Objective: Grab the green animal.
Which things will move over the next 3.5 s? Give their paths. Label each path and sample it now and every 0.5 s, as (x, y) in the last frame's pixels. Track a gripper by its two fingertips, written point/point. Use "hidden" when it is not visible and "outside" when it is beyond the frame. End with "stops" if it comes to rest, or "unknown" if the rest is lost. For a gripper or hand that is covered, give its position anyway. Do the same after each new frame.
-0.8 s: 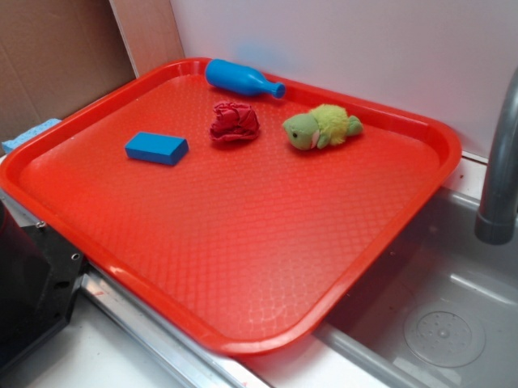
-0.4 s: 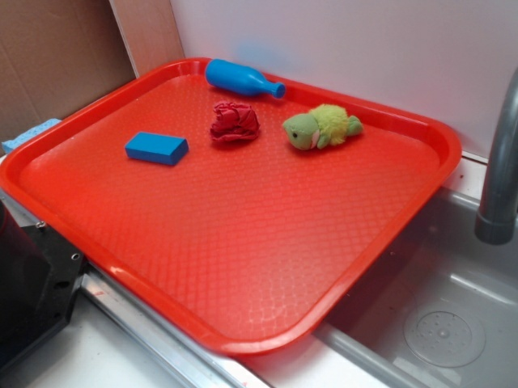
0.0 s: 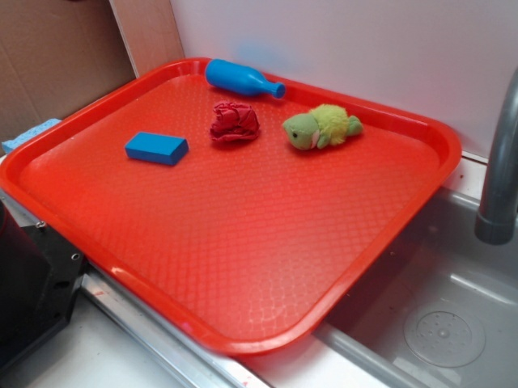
green plush turtle: (321, 127) (321, 127) (321, 127) (321, 127) (324, 129) (301, 110) (260, 74) (227, 45)
robot's right gripper: outside (122, 7)/(177, 20) (208, 36)/(253, 48) (270, 96)/(313, 109) (310, 124)/(349, 141) (319, 132)/(346, 144) (287, 115)/(316, 129) (204, 46)/(237, 53)

